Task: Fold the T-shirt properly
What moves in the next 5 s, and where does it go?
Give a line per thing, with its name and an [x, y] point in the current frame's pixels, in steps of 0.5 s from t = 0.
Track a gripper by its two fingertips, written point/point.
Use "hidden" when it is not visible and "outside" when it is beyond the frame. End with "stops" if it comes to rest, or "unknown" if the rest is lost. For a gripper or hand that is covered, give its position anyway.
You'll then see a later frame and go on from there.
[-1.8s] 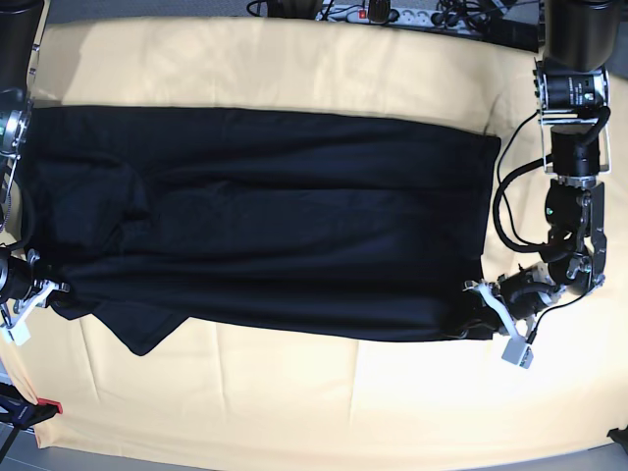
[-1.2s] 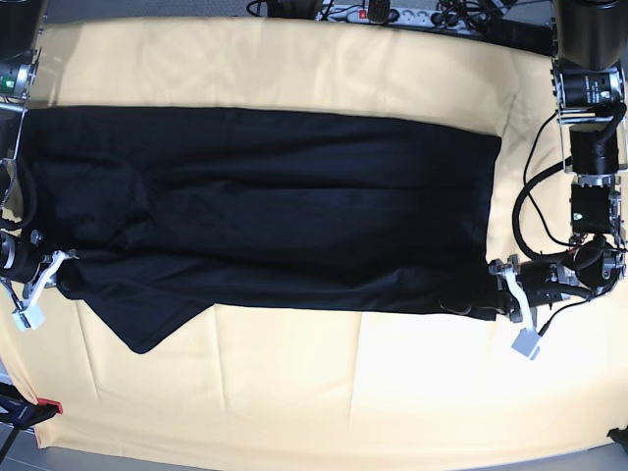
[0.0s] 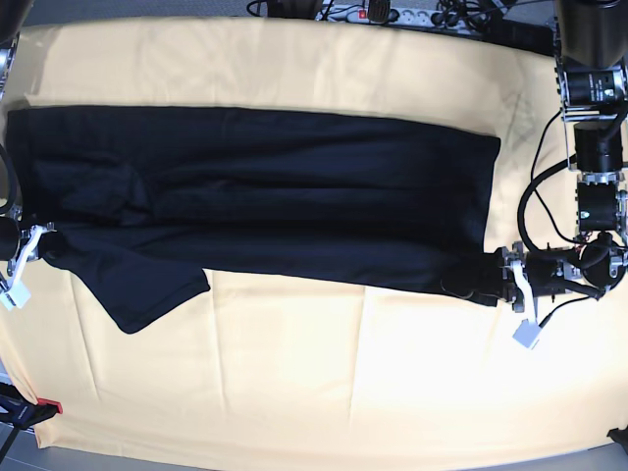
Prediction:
dark navy T-shirt: [245, 200] [242, 189] [242, 188] [242, 187] [242, 186] [242, 186] [242, 186] [245, 184] [247, 181] stops
robot's left gripper: [437, 285]/[437, 285] [453, 248]/[452, 247] [461, 241]/[445, 232] [461, 236]/[445, 228] [462, 237]/[446, 229] [462, 237]/[446, 229] [462, 237]/[446, 229] [462, 238]/[446, 229] [462, 238]/[447, 229] [463, 238]/[447, 228] [505, 256]/[488, 246]
robot's right gripper: [69, 252]/[66, 253] [65, 254]/[62, 255] [54, 329]/[31, 334] [119, 306]/[92, 312] [116, 274]/[87, 278] [144, 276]/[118, 281] [134, 289]/[131, 290] [144, 259]/[141, 261] [171, 187]/[168, 190] [121, 156]/[118, 159] [125, 167]/[101, 193]

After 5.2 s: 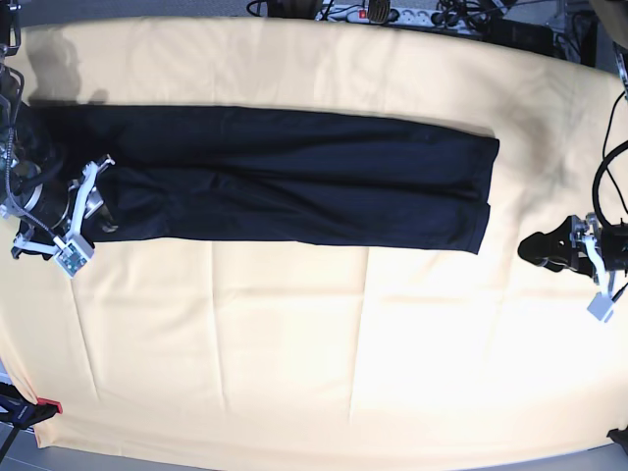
dark navy T-shirt: [248, 178] [248, 178] [248, 178] [248, 178] [248, 178] [248, 178] [248, 178] [248, 178] [259, 178] [314, 183] [356, 185]
robot's left gripper: [528, 262]/[511, 253] [532, 262]/[514, 252] [532, 262]/[514, 252] [535, 270]/[517, 261] [578, 255]/[564, 256] [505, 223]/[490, 226] [478, 216]/[461, 217] [442, 213]/[425, 212] [422, 214]/[421, 214] [495, 225]/[494, 225] [571, 236]/[569, 236]
robot's right gripper: [122, 220]/[98, 242] [110, 261]/[109, 262] [67, 218]/[66, 219] [39, 246]/[38, 246] [20, 278]/[20, 278] [22, 250]/[22, 251] [22, 254]/[21, 254] [22, 254]/[21, 254] [22, 254]/[21, 254] [22, 256]/[22, 256] [24, 250]/[23, 251]

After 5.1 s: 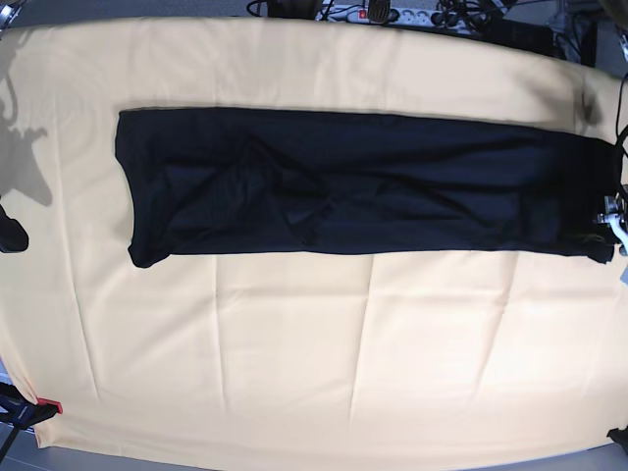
dark navy T-shirt: [362, 185] [363, 187] [345, 187] [318, 186] [300, 184] [290, 184] stops
robot's left gripper: [563, 234]/[562, 233] [553, 244]/[552, 244] [510, 247]/[509, 247] [441, 265]/[440, 264] [362, 229]/[361, 228] [356, 238]/[345, 230] [466, 282]/[449, 264] [461, 215]/[438, 206] [422, 208]/[396, 193] [394, 204]/[373, 182] [350, 203]/[336, 175]

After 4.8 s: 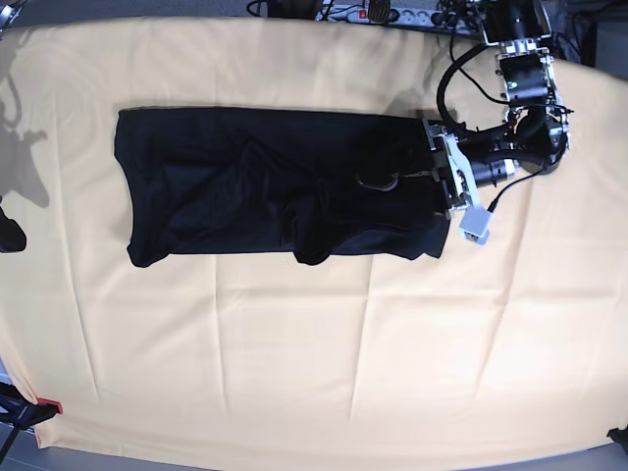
dark navy T-shirt: [290, 184] [290, 184] [290, 184] [290, 184] [290, 184] [290, 184] [290, 184] [290, 184] [291, 184] [274, 187] [186, 211]
robot's left gripper: [372, 204]/[355, 178] [300, 166]/[290, 133] [359, 247]/[342, 212] [387, 182]/[387, 182] [388, 189]/[387, 188] [389, 188]/[389, 188] [397, 187]/[396, 187] [395, 188]/[395, 187] [393, 188]/[393, 188] [473, 250]/[472, 249] [508, 235]/[508, 235]
robot's right gripper: [22, 251]/[21, 251] [21, 253]/[21, 253] [21, 253]/[21, 253] outside [45, 202]/[32, 205] [115, 192]/[103, 189] [164, 187]/[149, 188] [188, 194]/[172, 196] [204, 196]/[193, 198] [183, 207]/[181, 207] [69, 252]/[65, 253]

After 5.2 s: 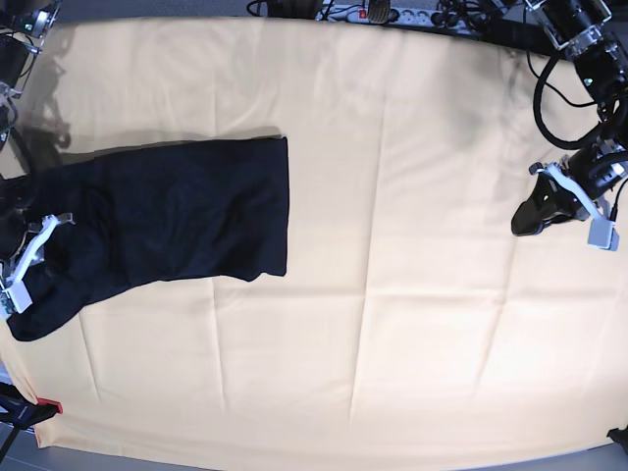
dark navy T-shirt: [149, 221] [194, 224] [211, 219] [244, 226] [245, 225] [246, 223] [246, 223] [246, 222] [246, 217] [247, 208] [250, 198]
robot's left gripper: [507, 234]/[507, 234] [507, 234]/[507, 234] [507, 234]/[507, 234] [507, 234]/[507, 234] [469, 226]/[468, 226] [324, 160]/[324, 160] [232, 116]/[232, 115] [246, 118]/[245, 118] [276, 144]/[276, 144] [296, 186]/[295, 185] [313, 273]/[313, 273]
robot's right gripper: [62, 270]/[59, 271] [174, 273]/[171, 275] [216, 260]/[213, 261] [314, 254]/[295, 276] [285, 319]/[269, 347] [211, 312]/[210, 313] [203, 294]/[202, 295] [207, 300]/[206, 301] [206, 267]/[205, 268] [195, 193]/[194, 194] [216, 151]/[214, 152]

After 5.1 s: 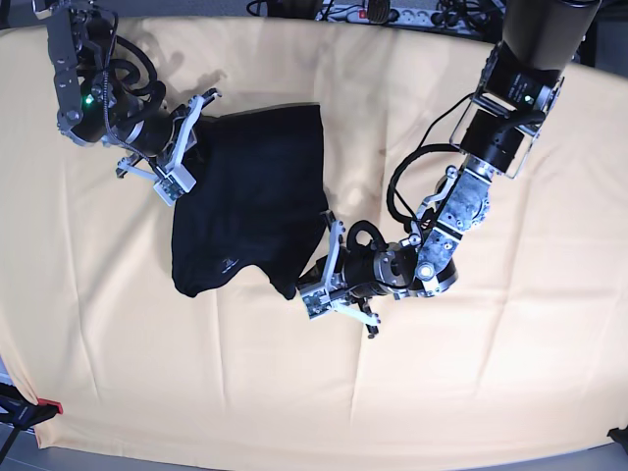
dark navy T-shirt: [250, 196] [243, 197] [243, 196] [240, 196] stops
robot's left gripper: [298, 282]/[298, 282] [310, 306]/[310, 306] [261, 255]/[261, 254] [298, 253]/[298, 252] [331, 240]/[331, 240] [335, 193]/[335, 192] [385, 79]/[385, 78] outside outside outside [414, 6]/[414, 6]
robot's right gripper: [223, 146]/[222, 148] [159, 184]/[157, 185] [217, 173]/[216, 174] [219, 144]/[218, 145] [202, 158]/[200, 159] [185, 139]/[183, 141] [116, 68]/[115, 69] [74, 5]/[73, 6] outside outside outside

